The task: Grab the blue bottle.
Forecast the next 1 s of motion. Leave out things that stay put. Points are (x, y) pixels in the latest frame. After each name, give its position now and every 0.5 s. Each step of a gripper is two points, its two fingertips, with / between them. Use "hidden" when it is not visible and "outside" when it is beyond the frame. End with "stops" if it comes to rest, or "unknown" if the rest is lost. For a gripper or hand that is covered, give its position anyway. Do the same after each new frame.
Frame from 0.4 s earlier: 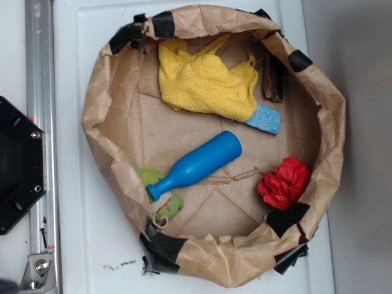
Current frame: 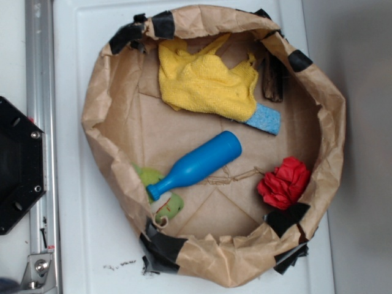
blue plastic bottle: (197, 164) (198, 167) (199, 181)
black robot gripper: outside (122, 181)/(110, 126) (183, 198)/(170, 158)

